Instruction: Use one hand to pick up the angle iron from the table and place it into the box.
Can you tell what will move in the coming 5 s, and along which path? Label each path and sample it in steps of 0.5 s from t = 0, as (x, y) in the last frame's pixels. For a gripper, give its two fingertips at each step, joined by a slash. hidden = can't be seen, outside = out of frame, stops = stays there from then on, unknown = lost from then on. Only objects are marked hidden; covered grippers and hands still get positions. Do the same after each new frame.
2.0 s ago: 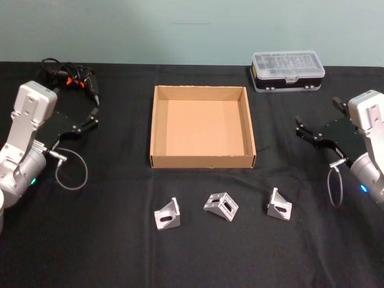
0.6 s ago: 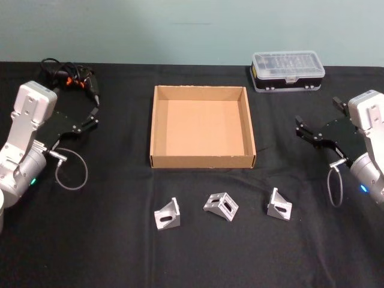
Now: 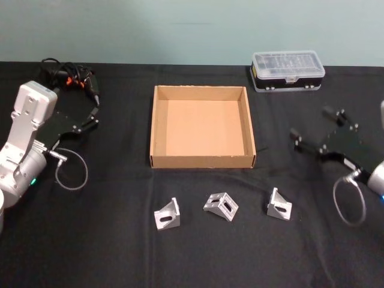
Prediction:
silver angle bracket: (279, 205) (279, 205) (279, 205) (279, 205) (279, 205) (279, 204) (279, 202) (278, 187) (265, 134) (235, 109) (211, 95)
robot's right gripper: (293, 134)/(324, 112) (299, 205)/(310, 169) (285, 223)/(293, 186) (267, 221)/(277, 187) (263, 216)/(274, 183) (263, 214)/(273, 185) (265, 206)/(270, 191) (265, 196)/(270, 181) (253, 136)/(262, 124) (219, 90)/(230, 81) (200, 98)/(212, 91)

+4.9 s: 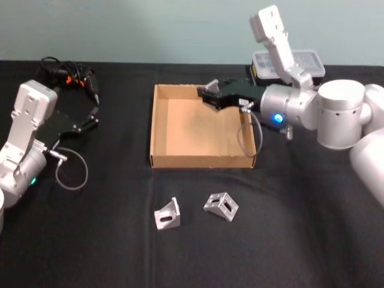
silver angle bracket: (212, 94) (210, 101) (209, 110) (211, 122) stops
robot's right gripper: (200, 94)/(212, 87) (197, 105)/(209, 98) (196, 106)/(211, 98) (191, 109)/(216, 95) (191, 103)/(217, 88) (207, 95)/(232, 77) (235, 170)/(252, 142) (233, 204)/(249, 173) (215, 214)/(232, 182) (207, 217)/(225, 186) (208, 215)/(224, 188)

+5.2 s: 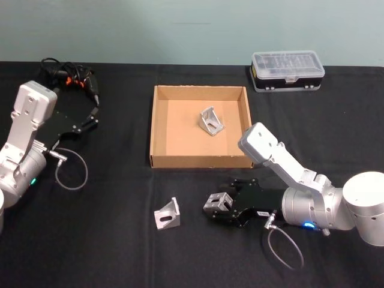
silver angle bracket: (221, 206) (221, 203) (218, 180) (213, 130) (199, 110) (196, 117) (194, 125) (192, 129) stops
robot's right gripper: (209, 213)/(223, 190) (212, 208)/(220, 194) (209, 189)/(218, 175) (204, 130)/(215, 117) (188, 109)/(200, 100) (181, 114)/(193, 105) (182, 116)/(194, 107) (176, 120)/(199, 103) (175, 121)/(201, 102) (175, 114)/(199, 88) (189, 175)/(199, 138)

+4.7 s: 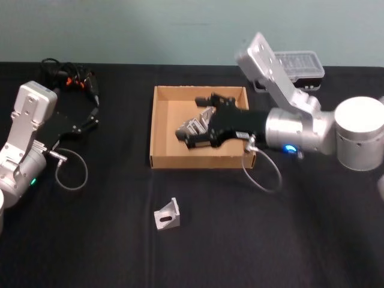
silver angle bracket: (168, 215) (168, 215) (168, 215) (168, 215) (168, 215) (168, 214) (168, 212) (167, 203) (172, 163) (195, 118) (217, 121)
robot's right gripper: (179, 137)/(197, 105) (193, 193)/(199, 154) (187, 221)/(187, 180) (177, 231)/(175, 191) (167, 226)/(169, 188) (165, 226)/(167, 188) (164, 220)/(166, 194) (165, 215)/(166, 198) (160, 171)/(164, 154) (194, 114)/(203, 101) (212, 123)/(221, 110)

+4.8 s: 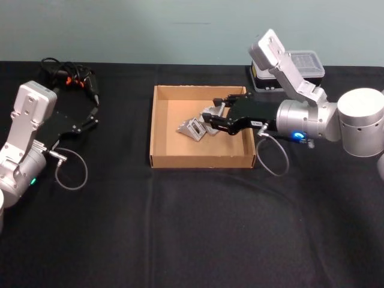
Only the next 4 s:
silver angle bracket: (213, 116) (223, 128) (233, 140) (235, 144) stops
robot's right gripper: (206, 118)/(216, 106) (214, 128)/(223, 116) (213, 130)/(224, 116) (210, 136)/(228, 110) (207, 131)/(226, 104) (237, 93)/(267, 71) (251, 93)/(284, 73) stops

